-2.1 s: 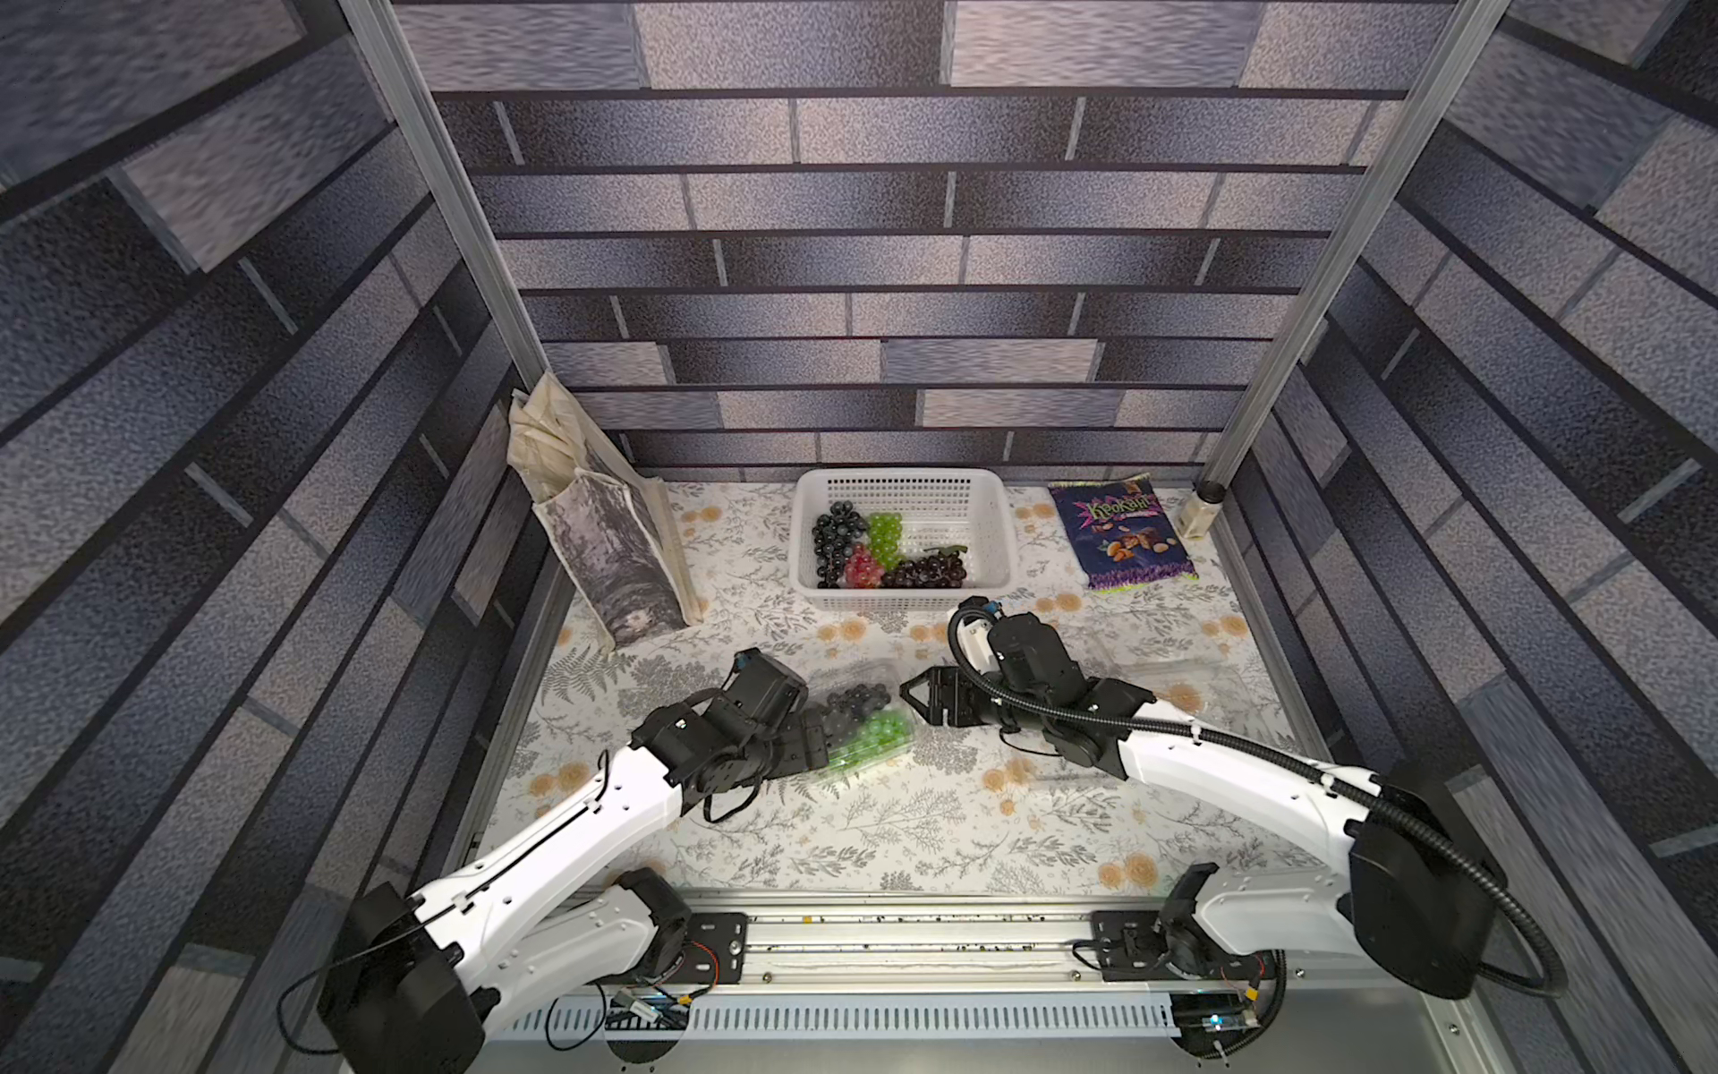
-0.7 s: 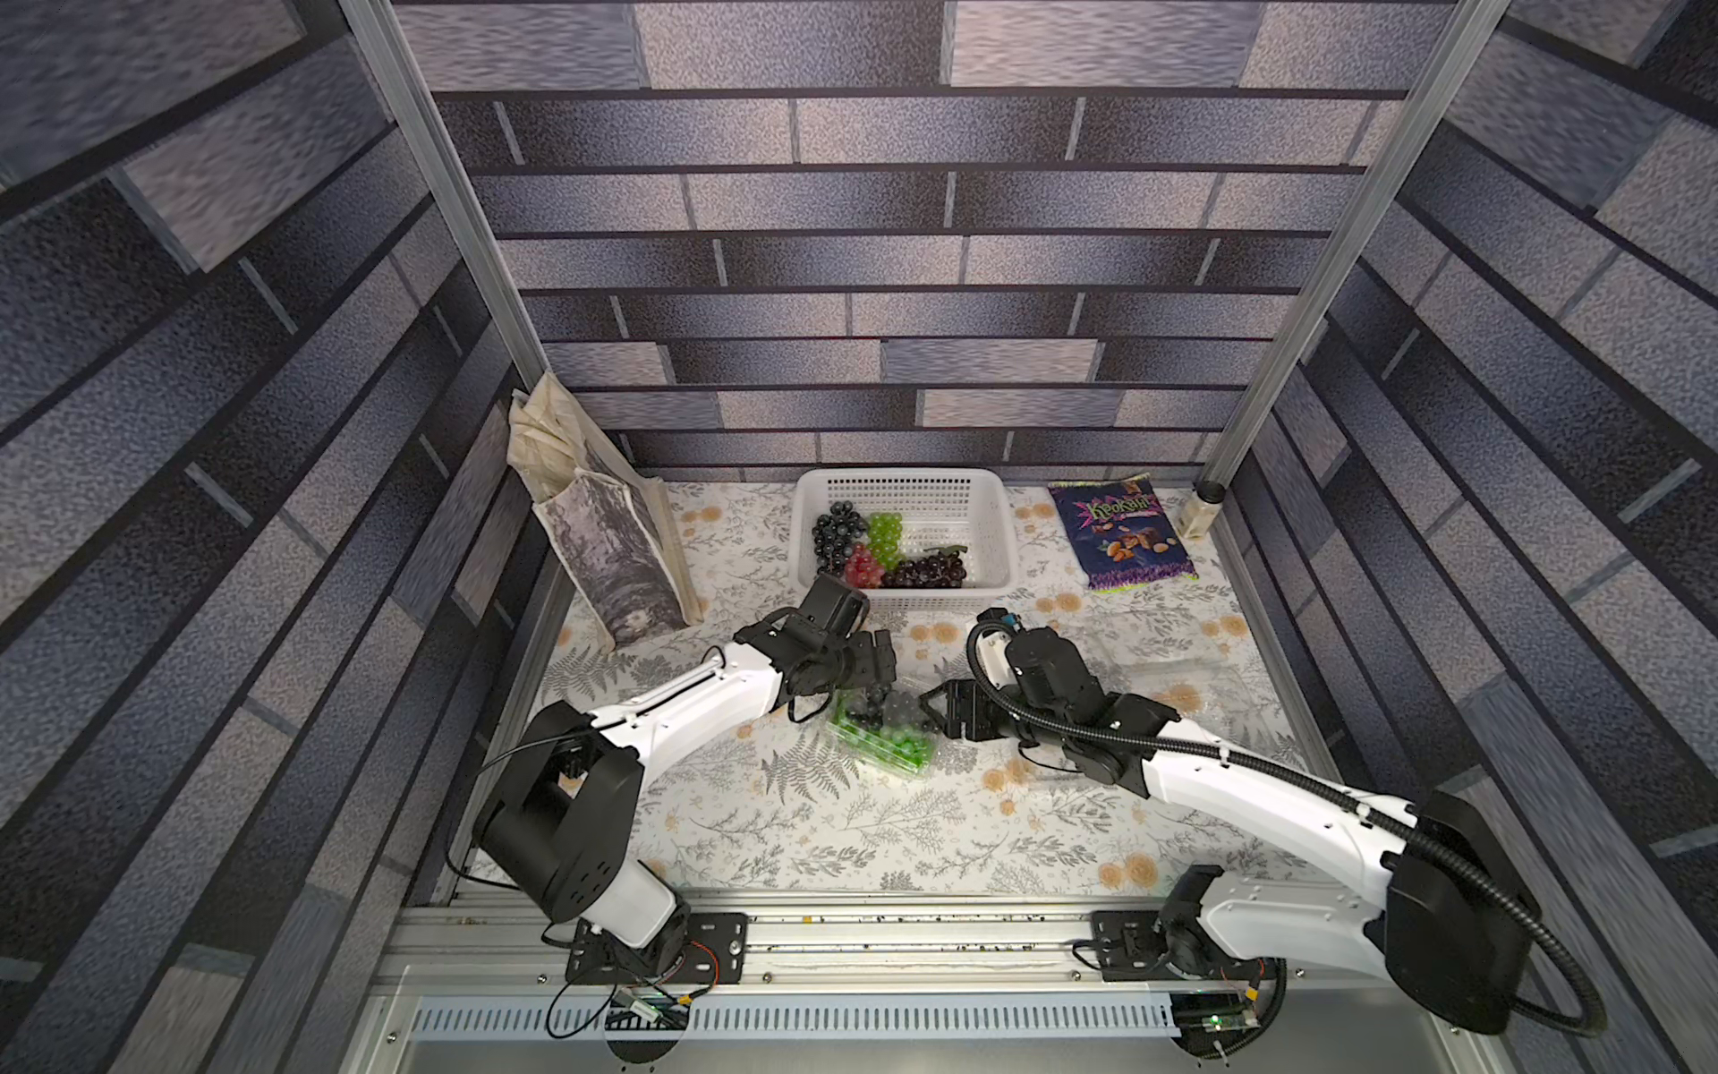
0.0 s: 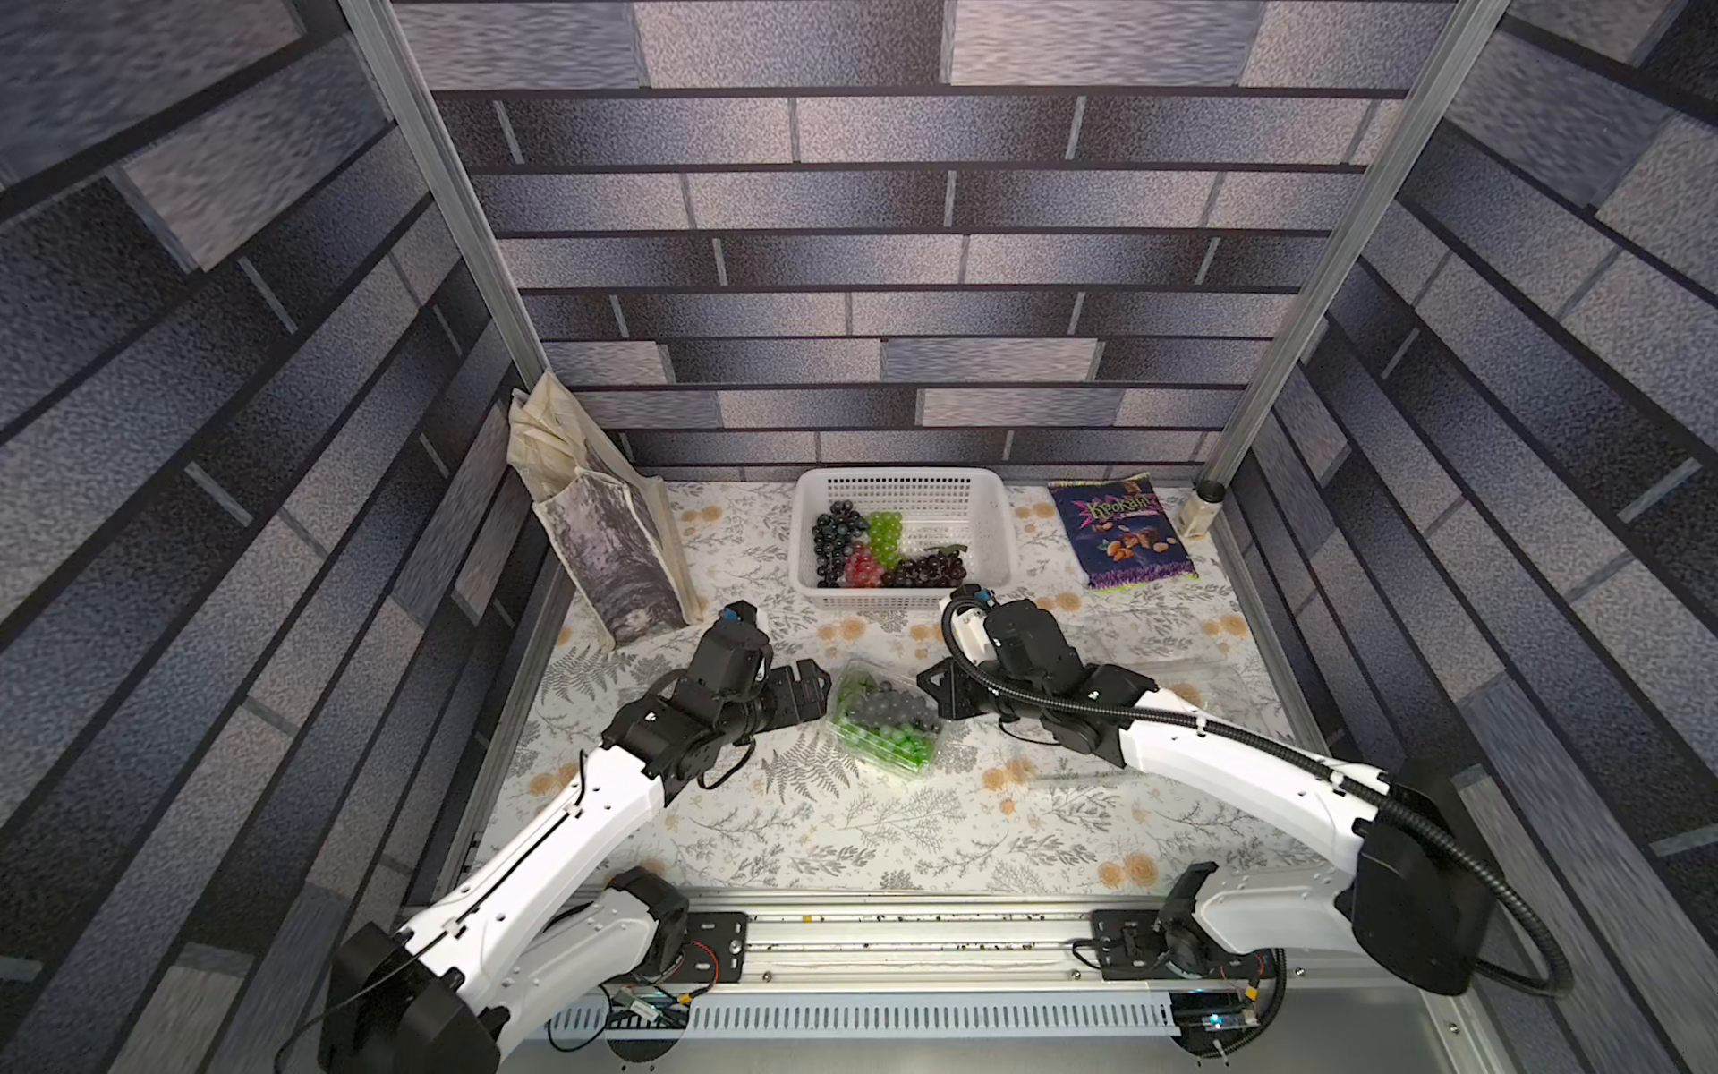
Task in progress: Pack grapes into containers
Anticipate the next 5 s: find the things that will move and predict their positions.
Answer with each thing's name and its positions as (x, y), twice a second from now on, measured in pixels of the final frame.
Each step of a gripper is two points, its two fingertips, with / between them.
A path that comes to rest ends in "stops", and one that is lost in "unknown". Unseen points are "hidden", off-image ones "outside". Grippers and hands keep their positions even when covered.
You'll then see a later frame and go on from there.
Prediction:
robot's left gripper: (770, 697)/(830, 682) (772, 745)/(819, 731) (786, 747)/(816, 731) (794, 730)/(818, 712) (804, 734)/(821, 720) (809, 730)/(820, 720) (817, 727)/(825, 719) (822, 724)/(825, 720) (824, 726)/(828, 722) (785, 723)/(816, 698) (771, 716)/(818, 691)
robot's right gripper: (918, 682)/(919, 682) (882, 699)/(883, 699) (868, 701)/(869, 701) (866, 707)/(867, 707) (864, 709)/(865, 709) (862, 711)/(863, 711) (861, 711)/(862, 711) (860, 712)/(860, 712) (859, 714)/(860, 714) (860, 701)/(877, 699) (916, 707)/(960, 701)

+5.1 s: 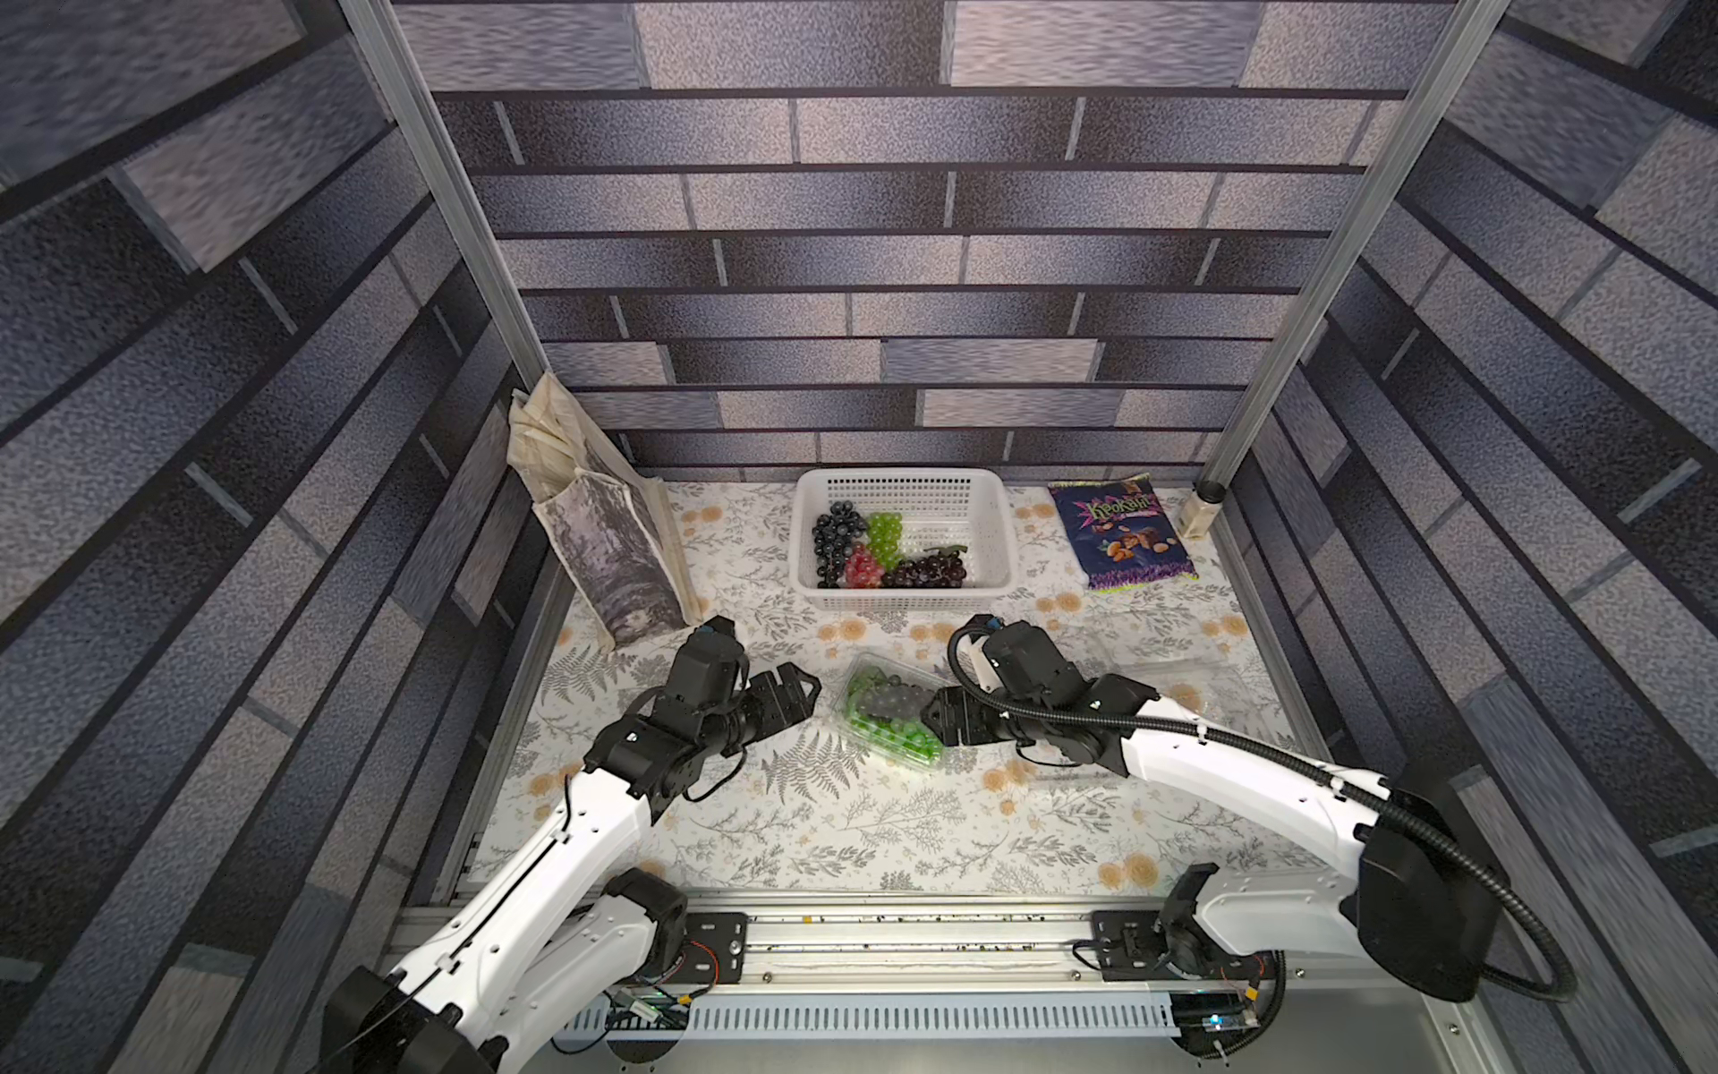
clear clamshell filled with grapes: (897, 714) (889, 714) (856, 714) (824, 724) (792, 733) (760, 740) (754, 741) (737, 740) (714, 739) (701, 738) (701, 738)
clear plastic clamshell container: (1068, 736) (1068, 736) (1068, 736) (1068, 736) (1068, 736) (1068, 736) (1068, 736) (1060, 737) (1048, 738) (1008, 742) (946, 747)
robot's left gripper: (770, 711)/(819, 687) (767, 712)/(819, 688) (765, 713)/(818, 689) (765, 712)/(817, 689) (760, 712)/(813, 689) (716, 712)/(768, 679) (731, 716)/(784, 686) (831, 730)/(888, 720) (805, 748)/(857, 726) (795, 743)/(847, 719) (762, 728)/(812, 698)
robot's right gripper: (924, 714)/(970, 709) (905, 718)/(958, 715) (865, 697)/(911, 693) (833, 723)/(877, 719) (813, 735)/(856, 732) (772, 724)/(812, 723) (794, 733)/(836, 730) (943, 695)/(999, 692) (968, 733)/(1026, 731) (924, 717)/(975, 715) (852, 707)/(899, 700)

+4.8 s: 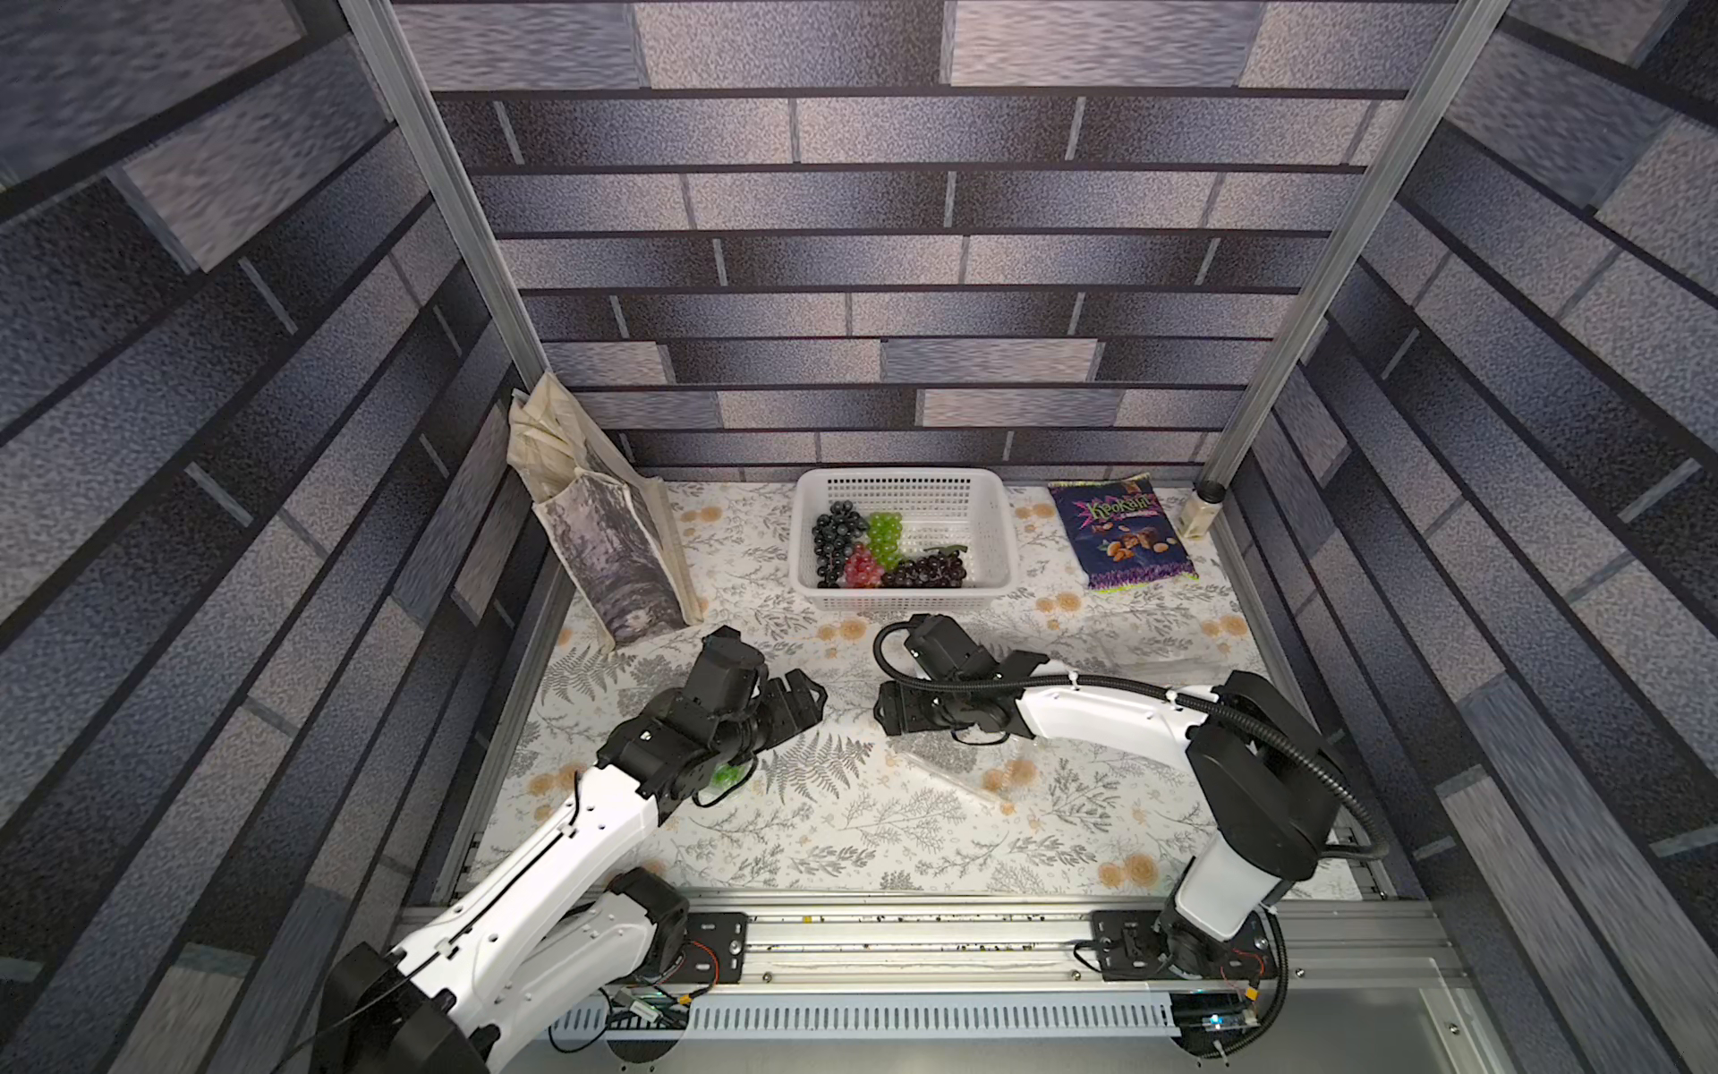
clear plastic clamshell container: (958, 749) (924, 743) (926, 734) (924, 733) (917, 731) (905, 724) (897, 717) stops
robot's left gripper: (775, 725)/(825, 696) (765, 735)/(820, 709) (821, 717)/(877, 703) (843, 718)/(898, 707) (851, 738)/(906, 726) (837, 744)/(892, 730) (830, 751)/(886, 736) (821, 758)/(876, 741) (796, 729)/(851, 707) (784, 632)/(838, 604) (805, 549)/(852, 530)
robot's right gripper: (876, 714)/(925, 708) (847, 709)/(896, 701) (962, 726)/(1013, 728) (959, 745)/(1009, 748) (933, 731)/(980, 731) (909, 718)/(956, 717) (895, 710)/(944, 707) (906, 709)/(959, 704) (943, 672)/(1000, 666) (920, 545)/(968, 541) (918, 522)/(954, 524)

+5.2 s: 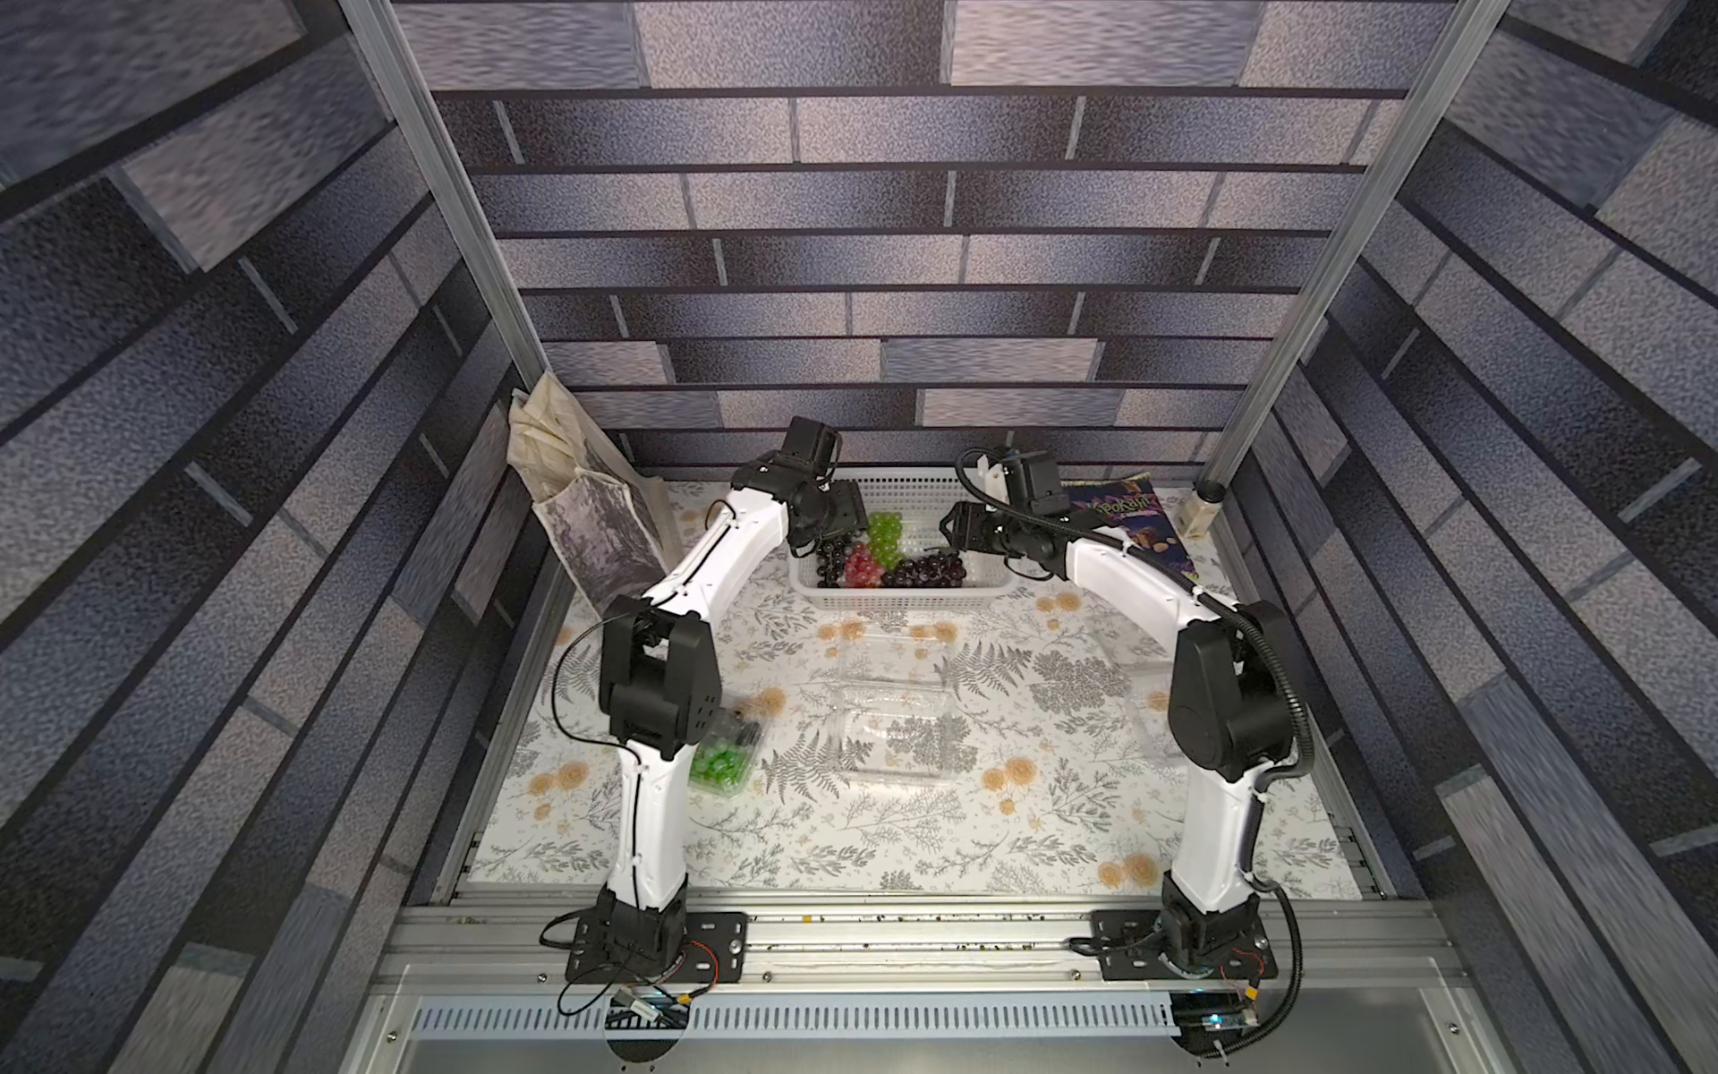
black grape bunch: (838, 540) (838, 540) (838, 540) (838, 540) (838, 540) (843, 537) (858, 532) (881, 538) (893, 570) (845, 609) (868, 655)
robot's left gripper: (817, 530)/(860, 515) (825, 528)/(855, 521) (822, 536)/(850, 531) (826, 538)/(841, 535) (834, 537)/(835, 537) (847, 523)/(849, 523) (863, 482)/(865, 482) (890, 480)/(892, 481) (923, 527)/(924, 527) (873, 572)/(874, 573) (879, 635)/(881, 635)
robot's right gripper: (940, 525)/(974, 530) (950, 532)/(980, 537) (949, 537)/(977, 544) (946, 535)/(973, 542) (946, 535)/(971, 542) (948, 541)/(973, 548) (954, 534)/(979, 540) (963, 533)/(988, 539) (986, 539)/(1012, 544) (995, 550)/(1020, 555) (996, 583)/(1020, 588)

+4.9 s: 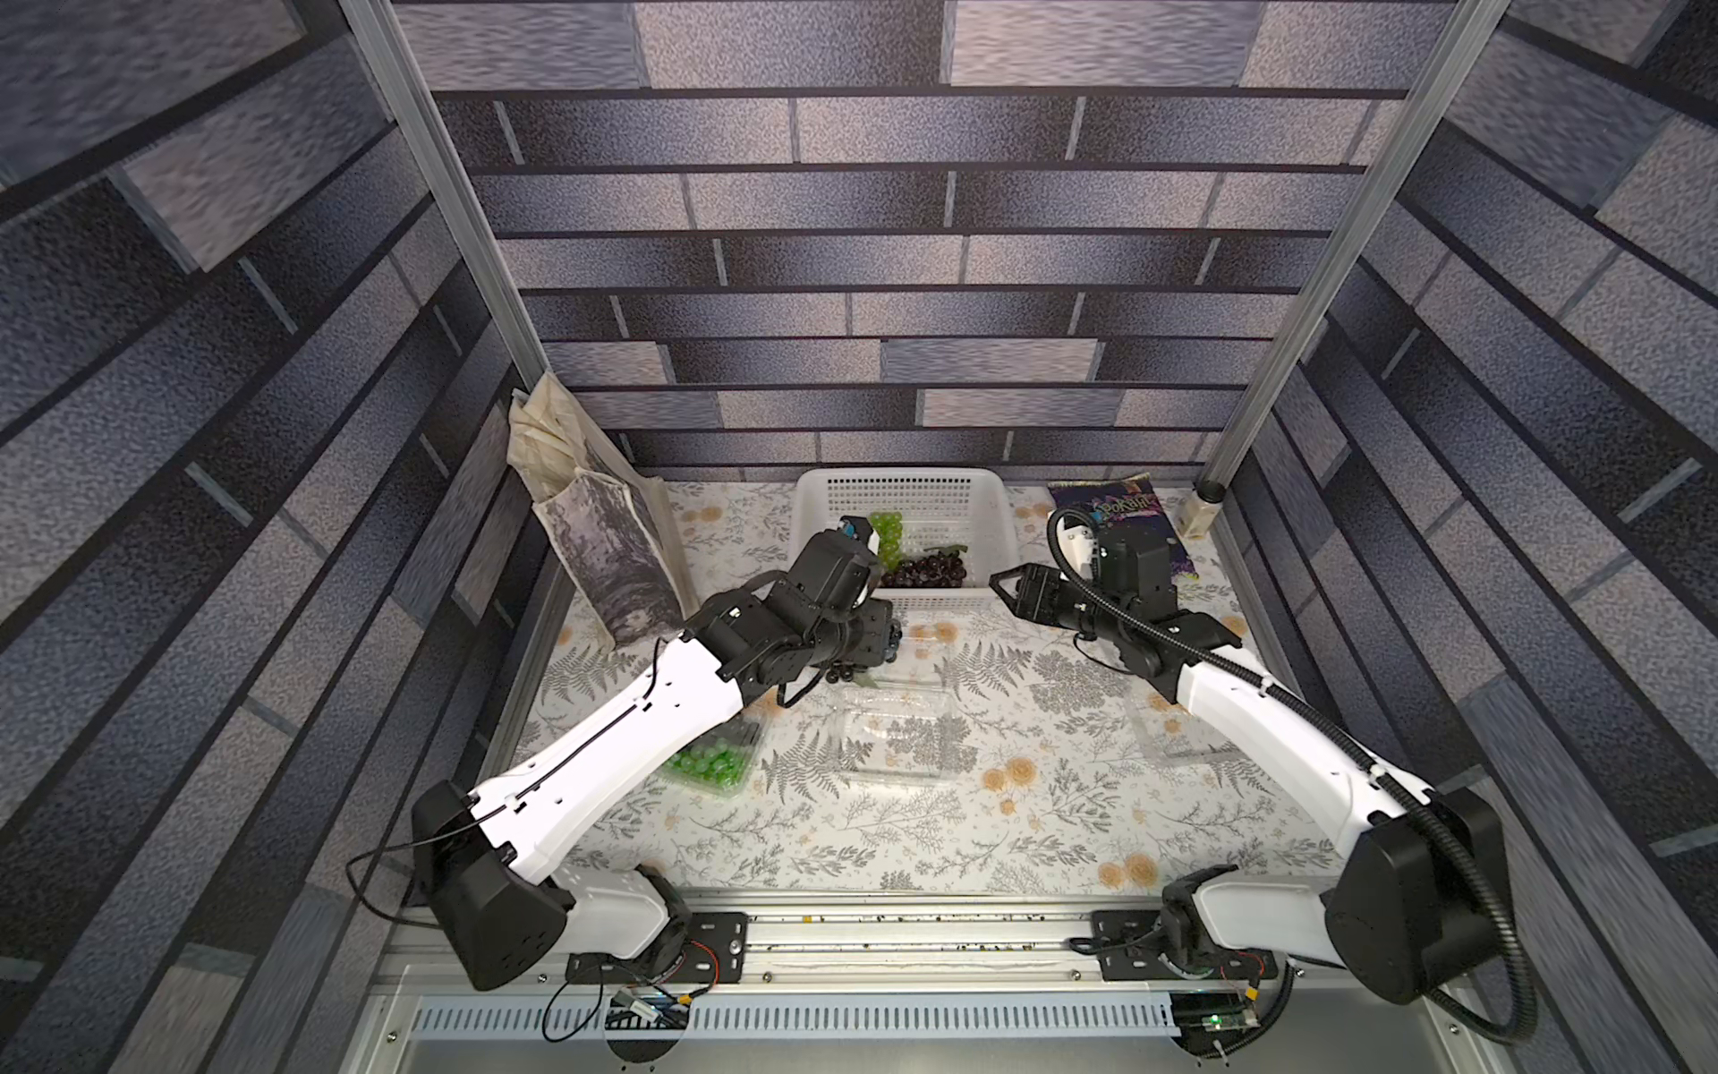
black grape bunch: (859, 647) (902, 687) (881, 703) (900, 722) (903, 728) (899, 739) stops
robot's left gripper: (876, 621)/(877, 622) (886, 666)/(888, 666) (899, 677)/(901, 677) (900, 695)/(902, 695) (892, 717)/(901, 719) (875, 707)/(918, 713) (814, 684)/(859, 673) (785, 631)/(829, 608) (788, 607)/(829, 585) stops
robot's right gripper: (995, 578)/(1019, 584) (996, 589)/(1019, 595) (995, 595)/(1017, 601) (994, 596)/(1017, 603) (994, 598)/(1016, 605) (974, 615)/(998, 618) (941, 643)/(972, 638) (909, 519)/(940, 519) (892, 531)/(916, 530) (883, 532)/(904, 531) (883, 539)/(899, 539)

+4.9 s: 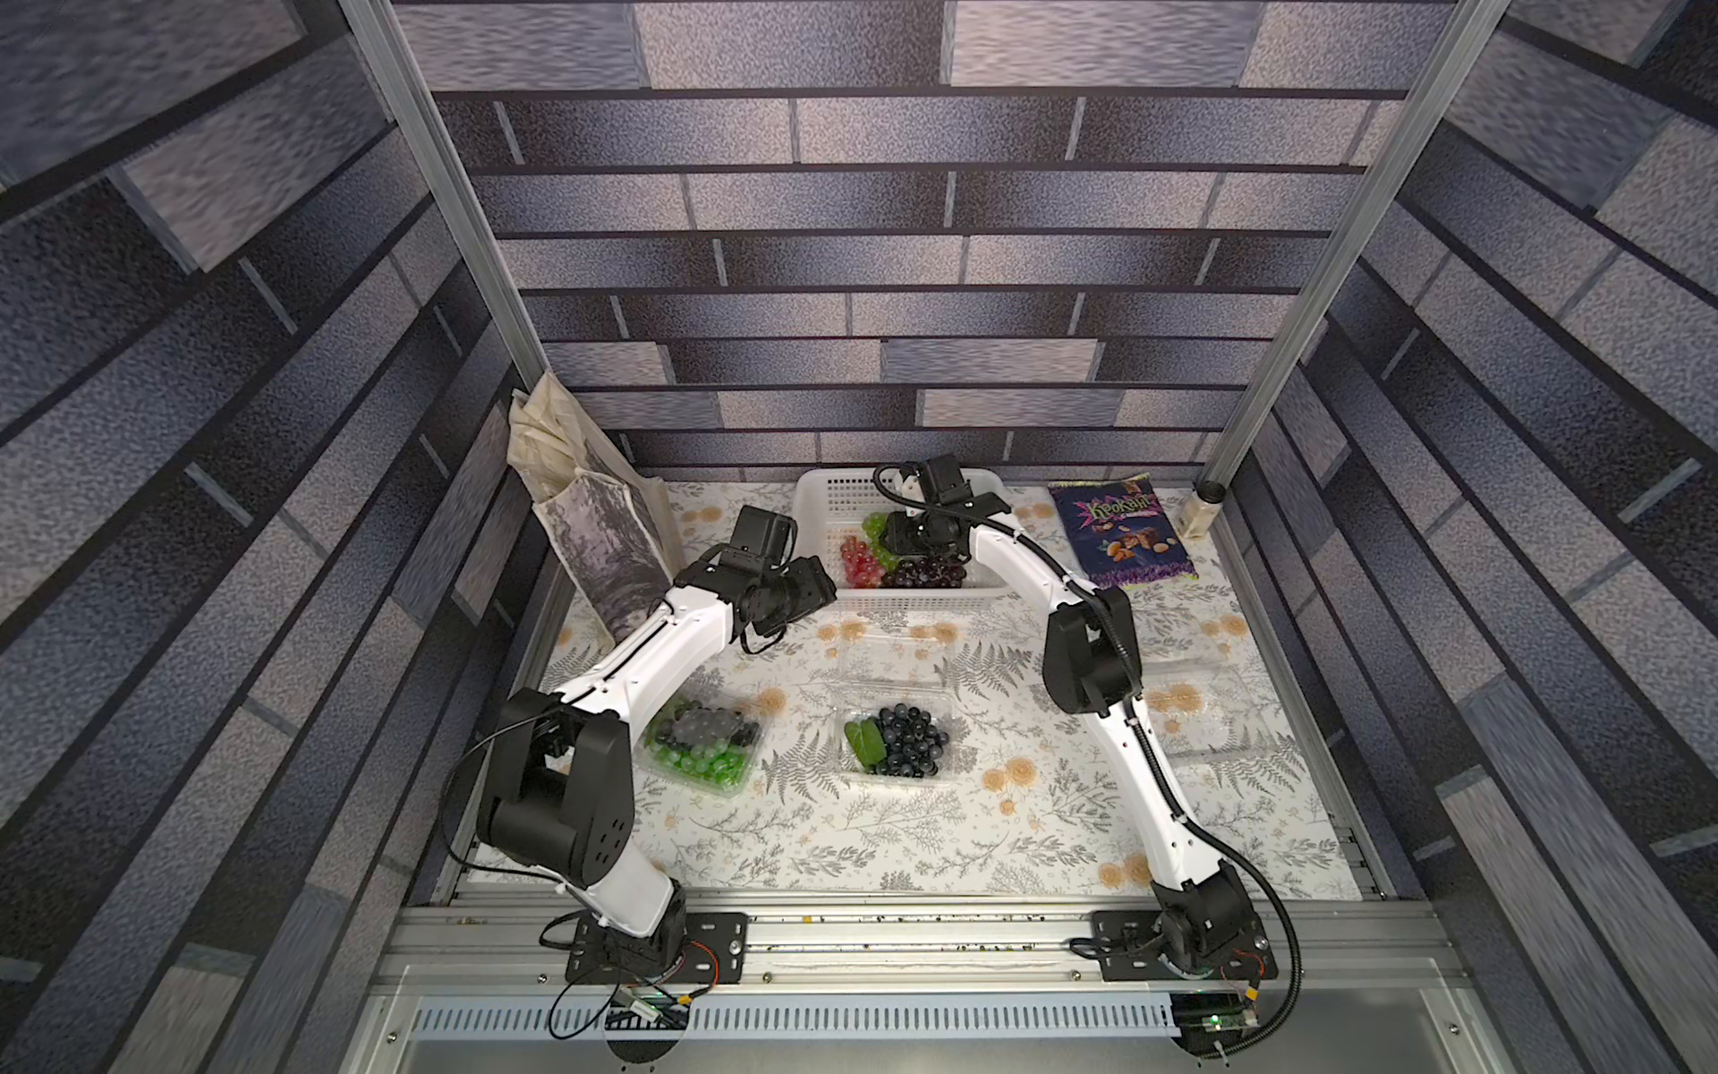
green grape bunch: (883, 540) (883, 540) (886, 534) (894, 526) (902, 518) (891, 605) (880, 693) (870, 728) stops
robot's left gripper: (794, 610)/(833, 588) (794, 609)/(833, 586) (797, 612)/(834, 589) (793, 607)/(831, 584) (774, 600)/(814, 575) (768, 630)/(813, 607) (778, 644)/(826, 625) (775, 655)/(823, 634) (776, 655)/(824, 635) (798, 669)/(847, 652) (787, 685)/(826, 670)
robot's right gripper: (883, 538)/(900, 538) (890, 538)/(891, 538) (894, 524)/(895, 525) (897, 488)/(898, 488) (913, 502)/(914, 502) (907, 641)/(908, 641) (895, 700)/(896, 699) (880, 714)/(881, 714) (886, 732)/(887, 732) (888, 735)/(903, 727) (872, 729)/(878, 726)

